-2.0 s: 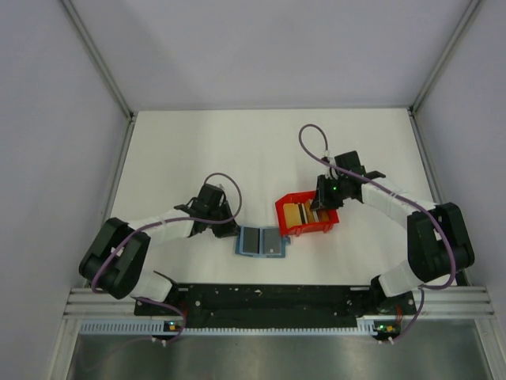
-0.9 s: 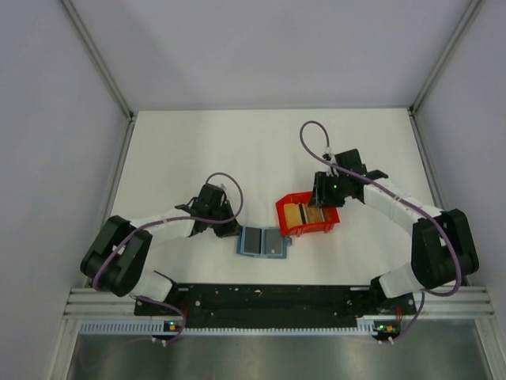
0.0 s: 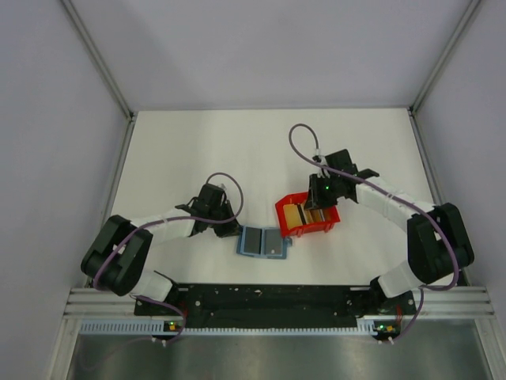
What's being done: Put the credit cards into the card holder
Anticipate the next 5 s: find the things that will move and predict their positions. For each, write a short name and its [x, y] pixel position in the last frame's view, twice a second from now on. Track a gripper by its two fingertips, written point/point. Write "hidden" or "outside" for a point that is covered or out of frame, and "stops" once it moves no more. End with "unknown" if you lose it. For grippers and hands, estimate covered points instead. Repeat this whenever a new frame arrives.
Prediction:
robot's right gripper: [305, 208]/[308, 208] [304, 211]/[306, 211] [304, 212]/[304, 212] [304, 209]/[304, 209] [309, 202]/[309, 202] [310, 205]/[318, 205] [310, 209]/[315, 209] [302, 211]/[304, 211] [297, 216]/[302, 216] [297, 213]/[298, 213] [296, 213]/[297, 214]

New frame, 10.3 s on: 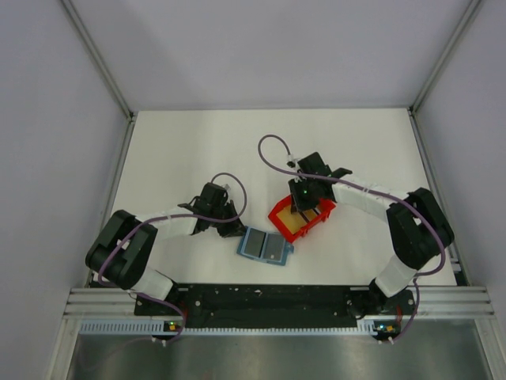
red plastic bin: [301, 215] [301, 215] [302, 214] [314, 210] [317, 209] [317, 209] [317, 209] [317, 209] [317, 209] [313, 210] [308, 211]
gold credit card: [306, 214] [306, 214] [307, 212] [317, 210] [317, 208] [318, 208] [319, 209] [319, 209] [319, 209] [315, 209] [309, 208]
gold card with black stripe: [290, 221] [290, 221] [289, 219] [300, 214] [302, 213] [303, 213] [303, 213] [303, 213] [302, 213] [298, 213] [293, 213]
robot's right gripper: [292, 212]/[294, 211] [289, 214]/[299, 212] [292, 210]/[294, 209] [305, 205]/[307, 205] [319, 200]/[319, 200] [317, 205]/[317, 205] [312, 204]/[312, 204] stops

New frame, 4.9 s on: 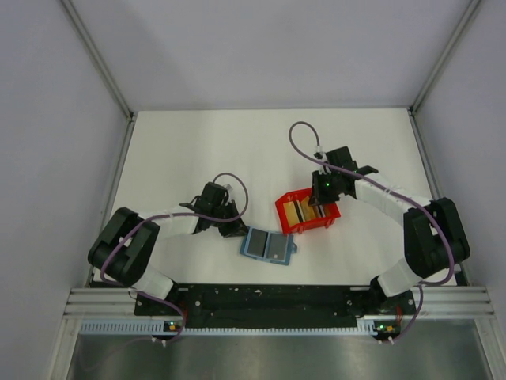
red plastic bin: [308, 211] [308, 211] [308, 211] [308, 211] [306, 210] [301, 210] [297, 210] [293, 211] stops
gold credit card: [309, 208] [310, 209] [311, 211] [311, 211] [308, 210] [303, 209] [298, 208] [294, 208] stops
gold card with black stripe: [293, 213] [293, 213] [293, 213] [293, 213] [291, 213] [287, 213] [283, 214] [279, 215] stops
robot's right gripper: [310, 204]/[311, 204] [308, 204]/[308, 204] [304, 207]/[304, 207] [300, 207]/[306, 207] [297, 206]/[303, 206] [298, 206]/[299, 206] [299, 203]/[299, 203] [290, 206]/[290, 206] [287, 206]/[288, 206] [285, 208]/[286, 208] [284, 209]/[285, 209]

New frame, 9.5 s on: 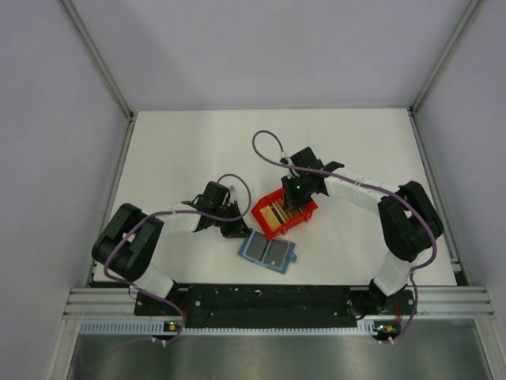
blue card holder: [266, 252] [266, 252] [261, 251] [254, 255] [251, 258] stops
gold credit card: [288, 207] [287, 206] [290, 192] [271, 213] [256, 230] [247, 237] [237, 245] stops
robot's left gripper: [252, 235]/[252, 235] [252, 235]/[252, 235] [244, 236]/[244, 236] [235, 242]/[235, 242] [229, 247]/[229, 247] stops
robot's right gripper: [284, 211]/[285, 210] [284, 213]/[284, 213] [292, 194]/[292, 194] [276, 210]/[276, 210] [248, 235]/[248, 235] [239, 241]/[239, 241] [237, 246]/[237, 246] [237, 245]/[237, 245] [240, 247]/[240, 247] [234, 246]/[234, 246] [235, 246]/[235, 246]

